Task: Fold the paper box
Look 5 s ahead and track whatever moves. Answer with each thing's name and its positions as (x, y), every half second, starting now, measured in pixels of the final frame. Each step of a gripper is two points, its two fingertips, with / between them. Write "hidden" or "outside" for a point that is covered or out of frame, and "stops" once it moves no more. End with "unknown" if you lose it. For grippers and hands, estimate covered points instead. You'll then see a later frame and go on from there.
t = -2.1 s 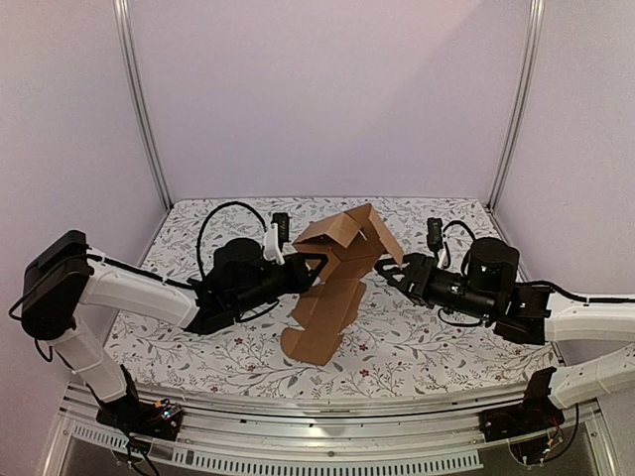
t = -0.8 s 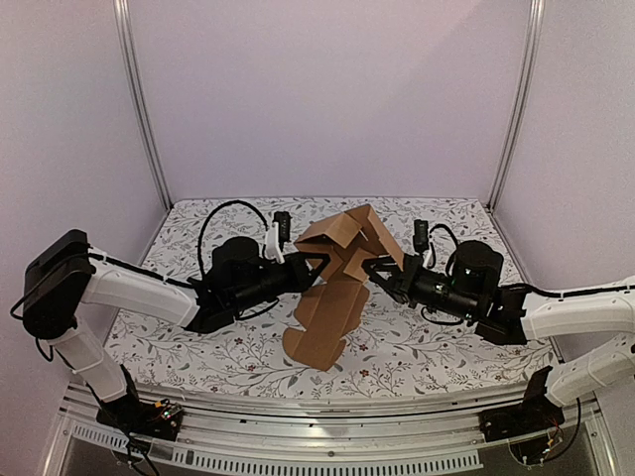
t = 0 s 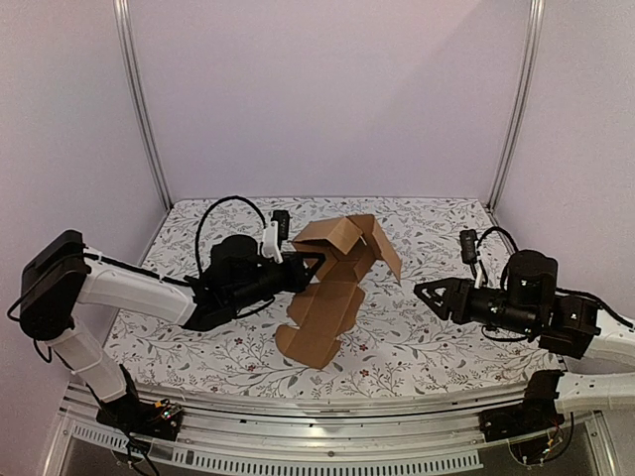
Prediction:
brown cardboard box: (334, 285) (331, 294) (329, 300) (324, 305) (319, 305) (319, 305) (319, 302) (319, 302) (323, 304) (332, 306) (341, 310)
robot's left gripper: (322, 257)/(322, 257) (323, 263)/(323, 263) (326, 269)/(326, 269) (325, 271)/(325, 271) (319, 271)/(319, 271) (316, 270)/(316, 270) (313, 268)/(313, 268) (308, 265)/(308, 265) (306, 271)/(312, 272) (310, 276)/(329, 280) (303, 286)/(327, 295)
robot's right gripper: (415, 288)/(427, 288) (414, 278)/(425, 268) (390, 274)/(399, 264) (363, 282)/(372, 272) (351, 281)/(364, 271) (341, 281)/(357, 271) (340, 271)/(359, 262) (337, 267)/(354, 261) (340, 270)/(352, 266) (354, 263)/(356, 263) (353, 265)/(354, 264)

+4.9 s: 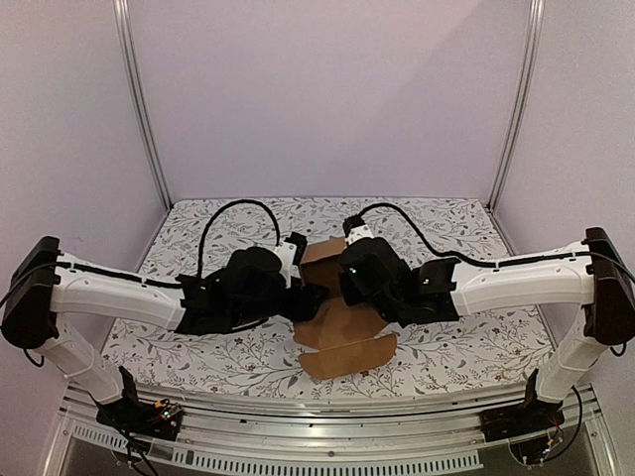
brown cardboard box: (339, 309) (350, 317) (349, 330) (347, 340) stops
robot's left gripper: (304, 285)/(329, 293) (285, 284)/(309, 295) (296, 280)/(307, 287) (323, 284)/(323, 284) (327, 290)/(327, 290) (329, 293)/(329, 293) stops
robot's right gripper: (353, 265)/(354, 265) (358, 273)/(359, 273) (344, 291)/(345, 290) (336, 297)/(337, 297) (337, 301)/(338, 300) (335, 305)/(340, 300) (329, 302)/(336, 296) (329, 297)/(330, 296) (327, 303)/(335, 296) (331, 301)/(333, 300) (334, 314)/(351, 298)

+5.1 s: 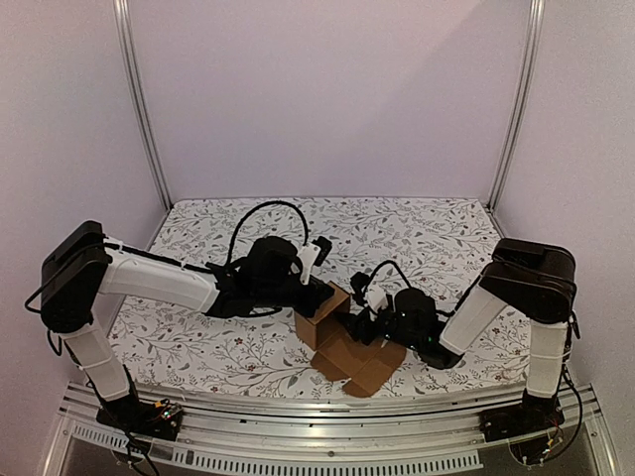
brown cardboard box: (346, 341) (347, 341) (347, 341) (345, 341) (345, 341) (344, 341) (343, 340) (342, 340) (343, 340) (348, 324) (383, 316)
robot's left gripper: (331, 292)/(331, 292) (331, 292)/(331, 292) (330, 292)/(330, 292) (329, 293)/(329, 293) (328, 293)/(328, 293) (329, 294)/(329, 294) (329, 295)/(329, 295) (328, 296)/(328, 296) (324, 295)/(327, 296) (299, 264)/(313, 271) (286, 256)/(302, 264)
robot's right gripper: (336, 313)/(353, 296) (359, 310)/(380, 293) (391, 330)/(414, 321) (394, 350)/(416, 348) (385, 349)/(403, 351) (385, 356)/(398, 360) (378, 356)/(386, 360) (380, 353)/(385, 356) (383, 348)/(383, 348) (387, 318)/(388, 318) (415, 299)/(415, 299)

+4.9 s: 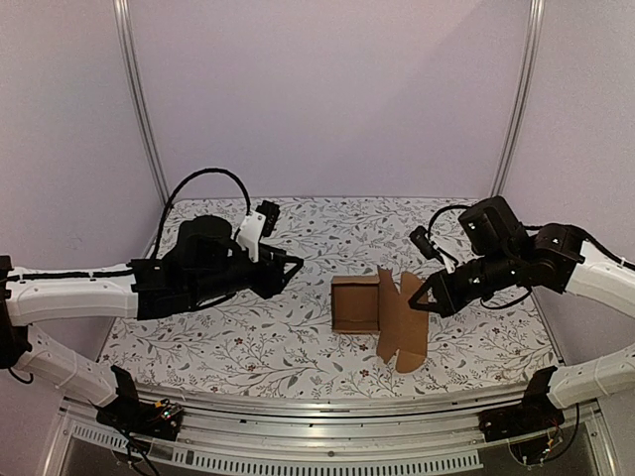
brown cardboard box: (383, 314) (384, 324) (384, 307) (378, 300) (366, 300) (351, 302) (337, 302) stops
robot's left gripper: (287, 255)/(302, 263) (288, 258)/(303, 267) (299, 266)/(312, 274) (301, 268)/(314, 277) (301, 277)/(313, 286) (297, 284)/(309, 292) (280, 280)/(295, 290) (281, 287)/(294, 297) (288, 287)/(299, 297) stops
robot's right gripper: (411, 304)/(411, 304) (427, 300)/(427, 300) (423, 278)/(423, 278) (396, 257)/(397, 257) (376, 267)/(376, 267) (365, 270)/(365, 257) (400, 273)/(403, 246) (408, 309)/(422, 281) (376, 302)/(388, 281) (373, 290)/(378, 280) (374, 290)/(374, 290)

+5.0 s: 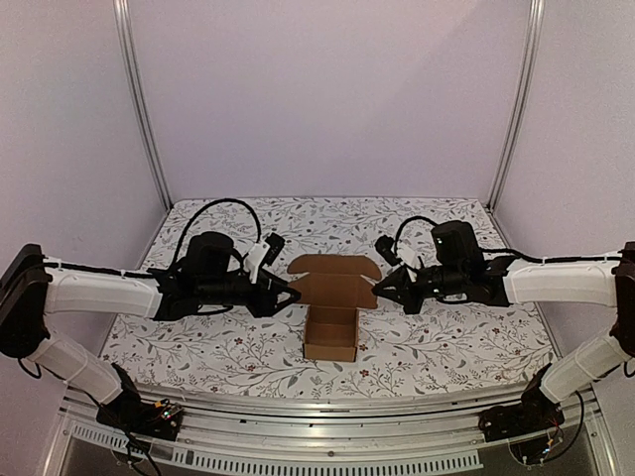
robot's left gripper: (290, 287)/(299, 296) (294, 290)/(299, 295) (297, 290)/(300, 293) (295, 289)/(297, 290) (294, 290)/(294, 290) (297, 290)/(297, 290) (299, 286)/(299, 286) (306, 292)/(306, 292) (315, 297)/(315, 297) (323, 300)/(323, 300) (326, 301)/(326, 301)
robot's right gripper: (374, 290)/(374, 290) (373, 294)/(373, 293) (373, 294)/(373, 294) (373, 294)/(373, 294) (364, 300)/(364, 300) (361, 293)/(362, 293) (350, 286)/(350, 286) (350, 290)/(350, 290) (353, 298)/(353, 298) (357, 300)/(357, 300) (357, 302)/(357, 302)

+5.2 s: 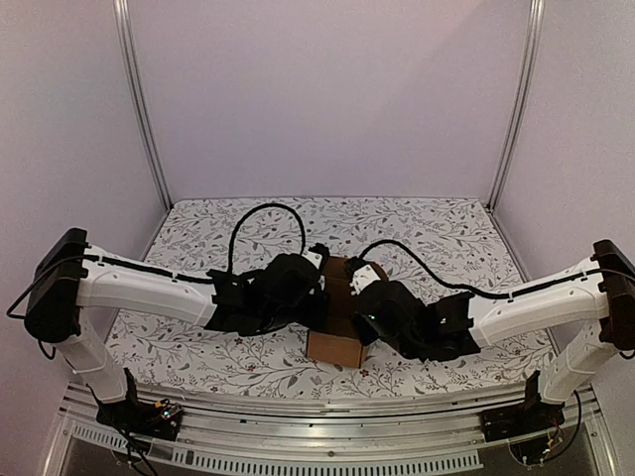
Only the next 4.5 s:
brown cardboard box: (340, 311) (345, 313) (349, 319) (356, 326) (364, 325) (368, 324) (374, 327) (378, 334) stops
robot's left gripper: (326, 301)/(326, 301) (329, 308)/(329, 308) (334, 316)/(334, 316) (335, 321)/(335, 321) (340, 318)/(340, 318) (346, 313)/(346, 313) (352, 313)/(352, 313) (358, 325)/(358, 325) (353, 324)/(358, 329) (334, 334)/(342, 343)
robot's right gripper: (356, 302)/(357, 302) (361, 306)/(361, 306) (364, 314)/(370, 310) (365, 302)/(381, 294) (377, 289)/(398, 278) (384, 264)/(408, 252) (376, 259)/(397, 249) (370, 281)/(381, 276) (380, 303)/(383, 303) (383, 309)/(384, 309)

